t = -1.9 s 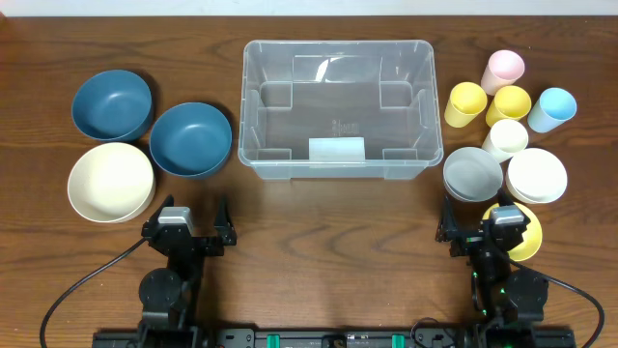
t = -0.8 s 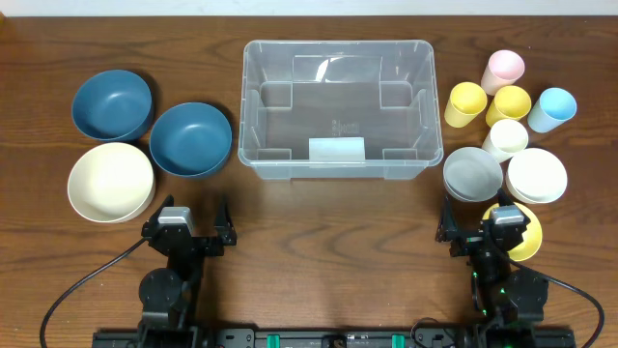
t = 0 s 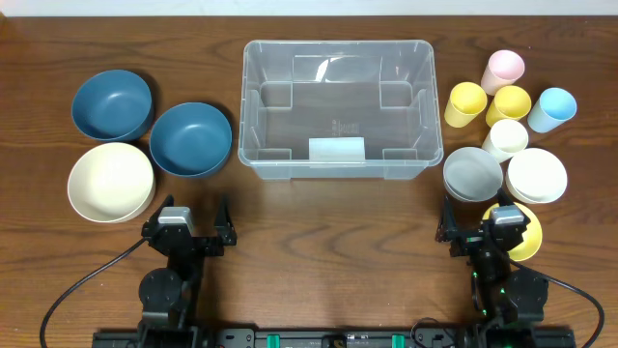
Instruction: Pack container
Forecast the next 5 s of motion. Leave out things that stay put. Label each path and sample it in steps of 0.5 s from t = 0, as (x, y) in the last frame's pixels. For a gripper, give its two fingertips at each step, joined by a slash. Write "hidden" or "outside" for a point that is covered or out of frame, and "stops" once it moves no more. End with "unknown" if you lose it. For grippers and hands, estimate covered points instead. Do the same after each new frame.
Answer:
robot's right gripper: (444, 196)/(496, 191) (444, 196)/(496, 191) (444, 196)/(496, 191) (446, 192)/(499, 187) (442, 196)/(492, 191) (459, 204)/(512, 202) (461, 199)/(515, 206) (470, 233)/(519, 253) (519, 206)/(556, 251) (517, 215)/(543, 254) (501, 242)/(517, 264)

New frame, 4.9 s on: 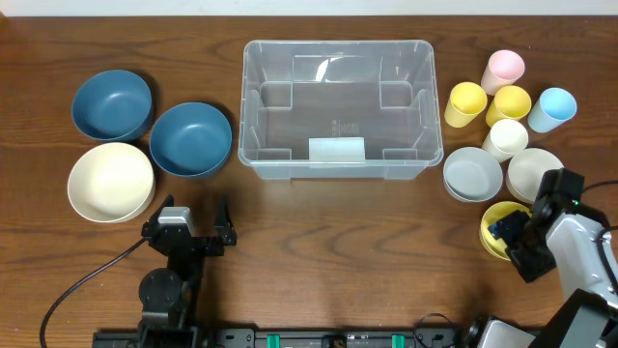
yellow bowl: (511, 231) (497, 227) (481, 232) (457, 216) (433, 163) (390, 100) (375, 95) stops
robot's right gripper: (498, 238)/(521, 269) (509, 250)/(510, 252) (499, 257)/(499, 257) (474, 237)/(474, 237) (461, 159)/(461, 159) (416, 87)/(416, 87) (401, 95)/(401, 95) (403, 89)/(403, 89) (395, 89)/(411, 87) (383, 81)/(411, 76) (465, 110)/(498, 122)

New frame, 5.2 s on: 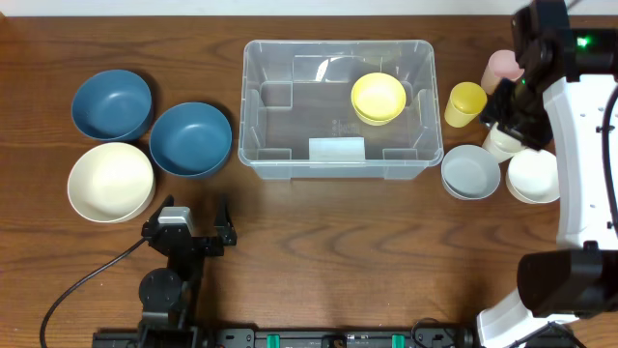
grey bowl: (470, 172) (470, 172) (470, 172) (468, 178) (471, 155) (428, 98) (392, 75) (381, 85) (378, 95) stops
robot's right gripper: (492, 130)/(521, 146) (489, 192)/(509, 209) (482, 193)/(493, 202) (486, 198)/(486, 198) (527, 173)/(527, 173) (481, 86)/(481, 86) (420, 69)/(421, 69) (403, 86)/(403, 86) (385, 91)/(417, 89) (402, 74)/(450, 76) (581, 119)/outside

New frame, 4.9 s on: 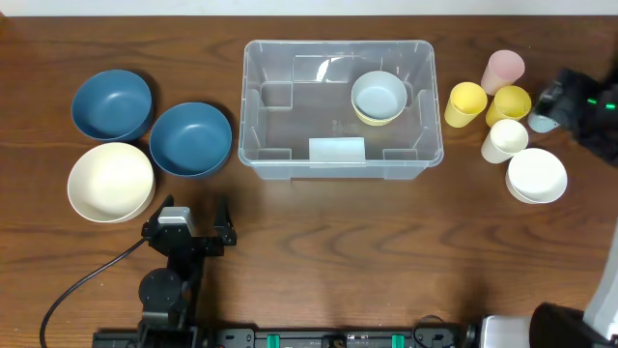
small white bowl: (536, 176) (536, 176) (536, 176) (531, 181) (501, 181) (463, 149) (430, 120) (405, 105) (380, 90) stops
robot's right gripper: (555, 108)/(604, 144) (592, 156)/(616, 200) (543, 186)/(561, 219) (541, 206)/(543, 209) (514, 206)/(514, 206) (499, 165)/(500, 165) (426, 101)/(429, 101) (409, 83)/(409, 83) (401, 90)/(401, 90) (385, 87)/(416, 94) (372, 84)/(407, 89)

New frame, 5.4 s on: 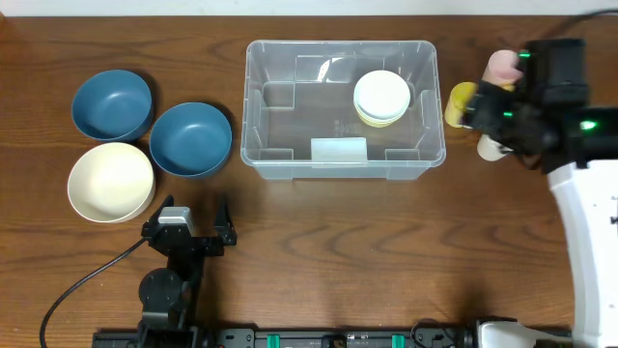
cream cup: (500, 138) (500, 138) (502, 143) (499, 136) (462, 128) (404, 126) (380, 135) (376, 141) (372, 141) stops
robot's right gripper: (473, 110)/(509, 130) (513, 131)/(541, 158) (514, 156)/(520, 161) (512, 162)/(512, 162) (505, 114)/(505, 114) (420, 125)/(420, 125) (394, 135)/(394, 135) (388, 146)/(393, 146) (389, 145)/(395, 146) (391, 121)/(411, 124) (495, 83)/(527, 100)

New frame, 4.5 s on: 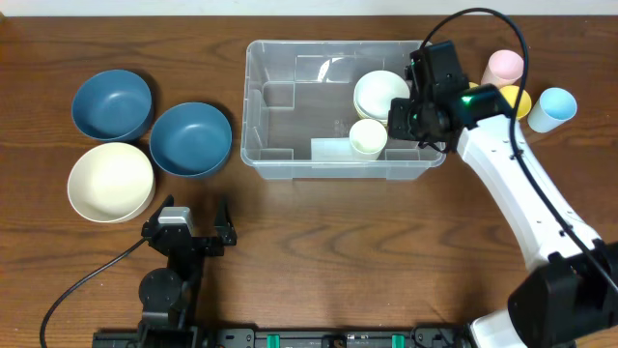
yellow cup: (508, 107) (508, 107) (508, 108) (507, 111) (486, 103) (461, 93) (435, 83) (382, 111) (368, 126) (363, 135) (366, 137)
robot's right gripper: (391, 121)/(411, 124) (495, 83)/(527, 100) (510, 105)/(535, 123) (508, 119)/(527, 134) (515, 130)/(515, 130) (547, 103)/(547, 103) (457, 87)/(457, 87) (392, 119)/(392, 119) (389, 132)/(390, 132) (373, 124)/(402, 127) (472, 79)/(511, 99)

